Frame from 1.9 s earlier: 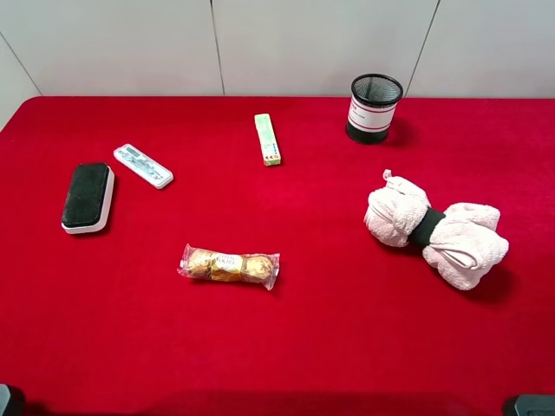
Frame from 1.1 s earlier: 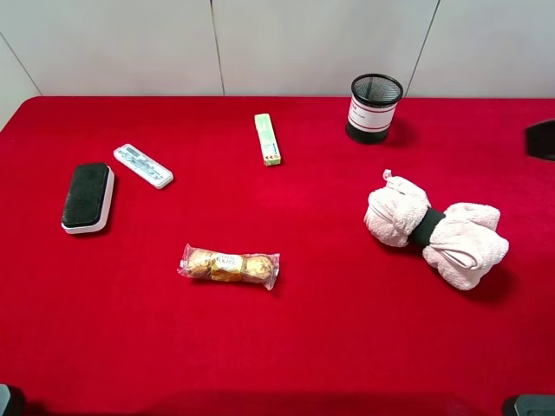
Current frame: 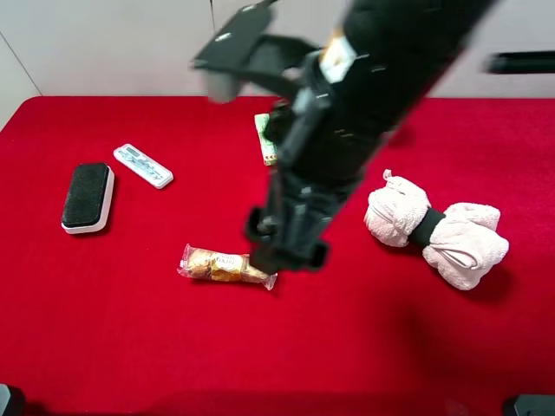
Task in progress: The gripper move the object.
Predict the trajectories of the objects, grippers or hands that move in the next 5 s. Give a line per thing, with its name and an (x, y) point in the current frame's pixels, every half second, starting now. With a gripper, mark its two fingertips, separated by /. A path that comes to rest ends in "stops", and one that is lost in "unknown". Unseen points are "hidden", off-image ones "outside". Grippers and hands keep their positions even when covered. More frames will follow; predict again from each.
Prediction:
clear pack of gold-wrapped chocolates: (229, 266) (229, 266) (229, 266) (229, 266) (229, 266) (228, 267) (228, 268) (229, 261) (235, 247) (237, 216) (267, 161)
black robot gripper: (282, 258)/(296, 204) (235, 281)/(246, 220) (221, 288)/(231, 231) (221, 292)/(230, 239) (225, 291)/(231, 248) (225, 281)/(230, 256) (226, 279)/(230, 259) (227, 272)/(232, 250) (231, 258)/(238, 235) (233, 229)/(242, 204) (262, 174)/(276, 151)

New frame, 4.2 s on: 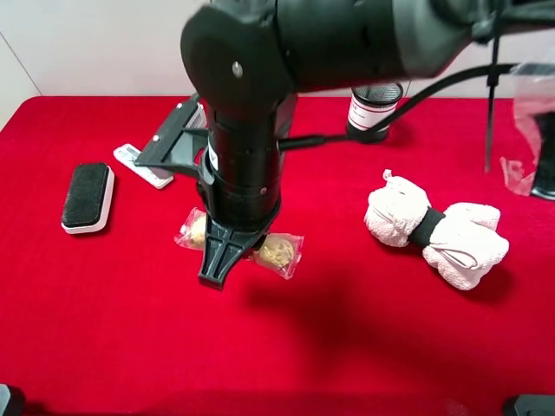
clear pack of gold-wrapped chocolates: (239, 242) (236, 193) (295, 132) (349, 106) (400, 103) (439, 103) (430, 116) (428, 123) (430, 127) stops
black robot gripper: (236, 254)/(243, 230) (232, 206)/(244, 181) (290, 145)/(305, 123) (343, 118)/(360, 101) (393, 113)/(411, 102) (431, 111)/(450, 105) (423, 122)/(441, 117) (418, 125)/(440, 123) (415, 123)/(443, 124) (417, 117)/(456, 120) (421, 110)/(469, 115)

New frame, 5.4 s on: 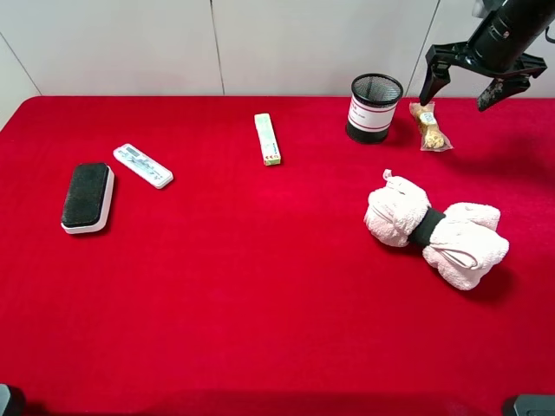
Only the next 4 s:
black robot gripper: (423, 105)/(480, 110) (445, 80)/(510, 87) (482, 35)/(553, 42) (538, 22)/(553, 31) outside outside outside outside outside

